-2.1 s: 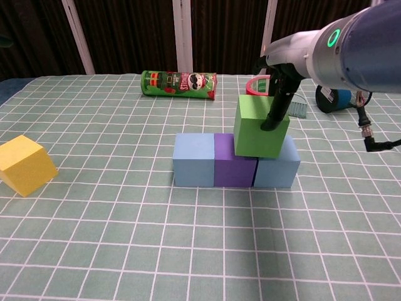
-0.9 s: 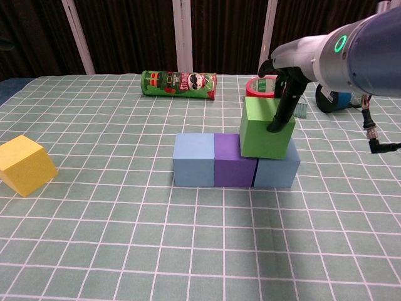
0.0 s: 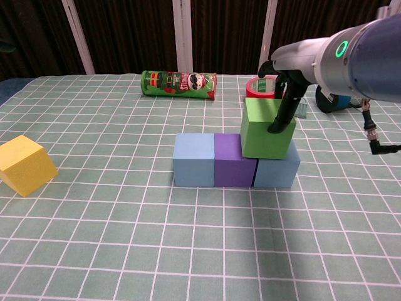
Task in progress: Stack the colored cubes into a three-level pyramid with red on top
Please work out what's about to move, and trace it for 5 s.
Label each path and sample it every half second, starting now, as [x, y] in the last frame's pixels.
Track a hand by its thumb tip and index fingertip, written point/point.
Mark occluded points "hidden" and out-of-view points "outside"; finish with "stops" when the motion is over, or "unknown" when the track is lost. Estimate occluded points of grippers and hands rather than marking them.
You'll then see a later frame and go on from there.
right robot hand: [269, 130]/[277, 103] [268, 130]/[276, 102] [267, 132]/[275, 104] [268, 133]/[275, 105] [268, 134]/[276, 106] [268, 135]/[276, 106] [268, 139]/[274, 105] [268, 146]/[270, 103] [273, 147]/[269, 94] [327, 135]/[320, 79] [368, 115]/[360, 59]

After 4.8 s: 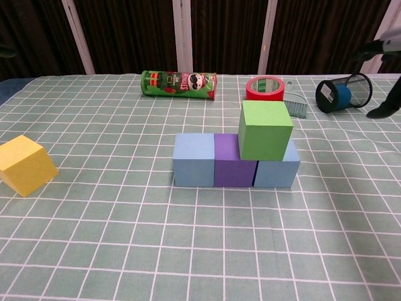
yellow cube: [24, 166] [24, 166] [24, 166] [24, 166] [24, 166] [26, 165] [28, 164] [28, 164] [28, 164] [36, 156] [64, 115]
left robot hand: outside [29, 98]/[38, 26] [12, 109]/[25, 40] [7, 113]/[16, 45] [7, 145]/[34, 82] [16, 178]/[61, 121] [27, 176]/[65, 126] [11, 171]/[42, 135] [14, 174]/[40, 140] [25, 164]/[48, 132] [54, 121]/[72, 89]

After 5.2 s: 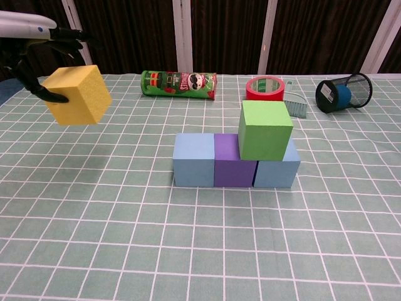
yellow cube: [77, 95] [138, 99] [174, 108] [185, 115] [195, 121] [204, 126] [209, 128] [214, 129] [216, 128] [219, 129] [221, 130]
left robot hand: [67, 100]/[84, 69] [136, 103]/[143, 73] [175, 113]/[180, 81] [188, 120]/[191, 88] [198, 127]/[199, 95] [208, 131]/[207, 99] [213, 134]/[211, 102] [218, 134]/[215, 102] [220, 134]/[217, 102] [222, 136]/[219, 104] [224, 137]/[221, 104]

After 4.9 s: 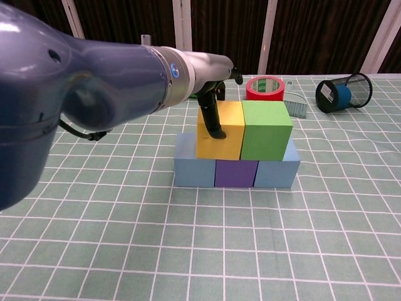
left robot hand: [224, 137]/[221, 104] [225, 137]/[221, 104] [226, 137]/[222, 104] [227, 137]/[223, 104] [229, 137]/[225, 105] [226, 140]/[225, 103] [216, 146]/[221, 102] [195, 149]/[203, 104] [175, 157]/[183, 118] [182, 168]/[189, 131] [187, 174]/[194, 134]

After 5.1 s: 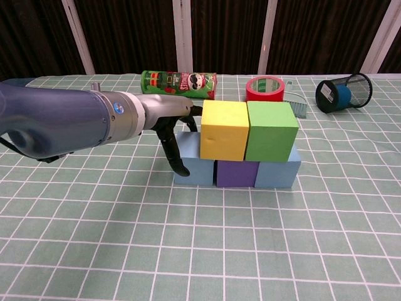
left robot hand: [188, 174]/[195, 134] [190, 175]/[196, 135] [181, 166]/[189, 122] [158, 141]/[169, 90] [73, 111]/[83, 42] [7, 118]/[22, 29] [4, 120]/[20, 31] [4, 129]/[19, 44] outside outside outside

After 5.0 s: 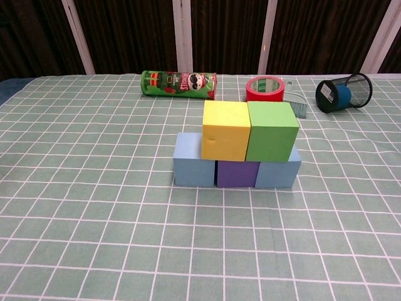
red cube: hidden hidden hidden hidden [388, 81] [326, 76] [291, 89] [266, 86] [259, 82] [258, 85] [254, 86]
right robot hand: outside outside outside outside outside [334, 70]/[328, 44] [294, 84]/[295, 58] [268, 82]/[273, 55] [260, 79]/[264, 52] [259, 83]/[263, 55] [255, 83]/[259, 56]

